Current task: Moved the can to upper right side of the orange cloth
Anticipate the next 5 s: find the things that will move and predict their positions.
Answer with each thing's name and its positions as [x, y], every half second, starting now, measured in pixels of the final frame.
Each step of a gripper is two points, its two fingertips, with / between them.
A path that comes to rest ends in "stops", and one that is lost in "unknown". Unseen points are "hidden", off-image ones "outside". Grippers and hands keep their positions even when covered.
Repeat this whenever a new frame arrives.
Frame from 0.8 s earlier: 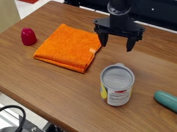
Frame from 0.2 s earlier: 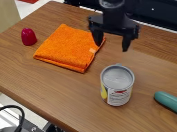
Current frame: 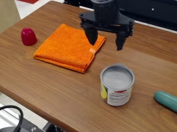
tin can with gray lid: [117, 85] [117, 85] [117, 85] [119, 83] [127, 73] [132, 61] [131, 48] [125, 41] [122, 36] stops
black robot gripper: [93, 45]/[119, 50] [84, 73]/[110, 83] [86, 94]/[112, 107] [101, 101]/[130, 113] [110, 87]/[139, 95] [117, 71]/[145, 75] [119, 60]/[144, 60] [116, 53]/[139, 52] [114, 52]/[136, 51] [116, 57]/[141, 63] [92, 55]/[115, 62]

